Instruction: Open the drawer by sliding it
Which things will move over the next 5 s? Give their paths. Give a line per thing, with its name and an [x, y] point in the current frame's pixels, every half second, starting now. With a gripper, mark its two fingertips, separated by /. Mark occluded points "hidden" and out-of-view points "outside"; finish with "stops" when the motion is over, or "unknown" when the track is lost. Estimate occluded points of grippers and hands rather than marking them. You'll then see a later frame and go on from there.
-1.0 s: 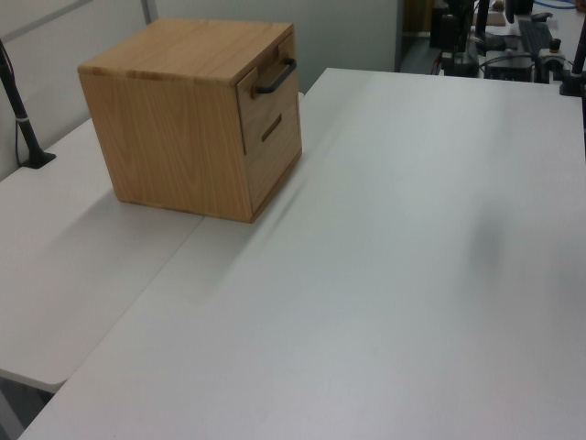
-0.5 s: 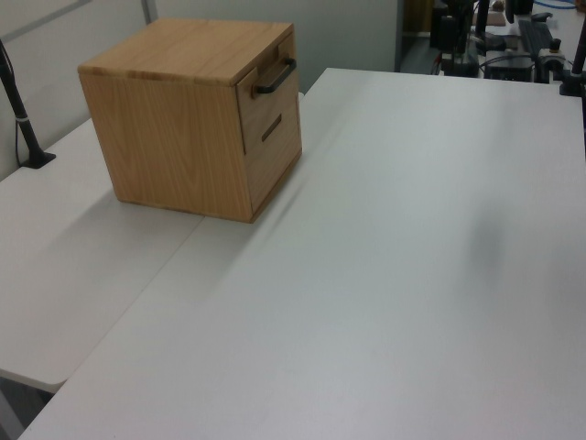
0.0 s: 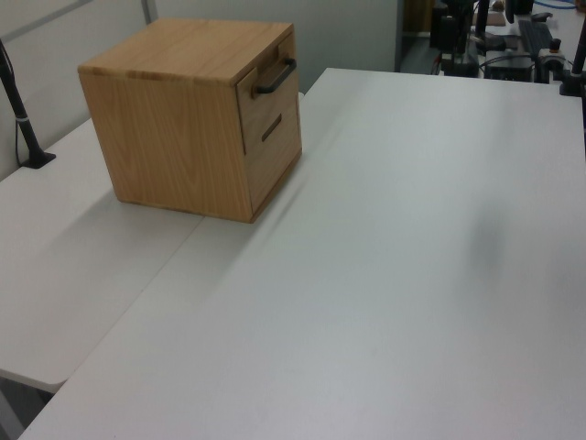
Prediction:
gripper: [459, 54]/[447, 71] [459, 54]/[447, 71] [464, 42]/[448, 58] [466, 49]/[435, 62] [444, 70]/[400, 71] [386, 84]/[346, 67] [331, 97]/[300, 69] [297, 96]/[275, 69] [284, 88]/[273, 74] [283, 83]/[278, 76] [293, 84]/[288, 77]

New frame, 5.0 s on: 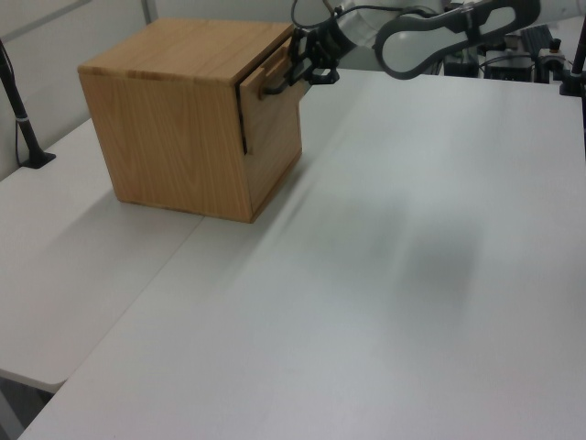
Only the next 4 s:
wooden drawer with black handle: [226, 90] [265, 94] [303, 99] [309, 99] stops
gripper: [291, 84]/[286, 77] [334, 88]/[329, 81] [379, 92]/[374, 86] [387, 91]/[379, 83] [434, 46]/[395, 27] [456, 40]/[416, 36] [460, 57]/[435, 73] [459, 70]/[443, 94] [454, 67]/[445, 93]

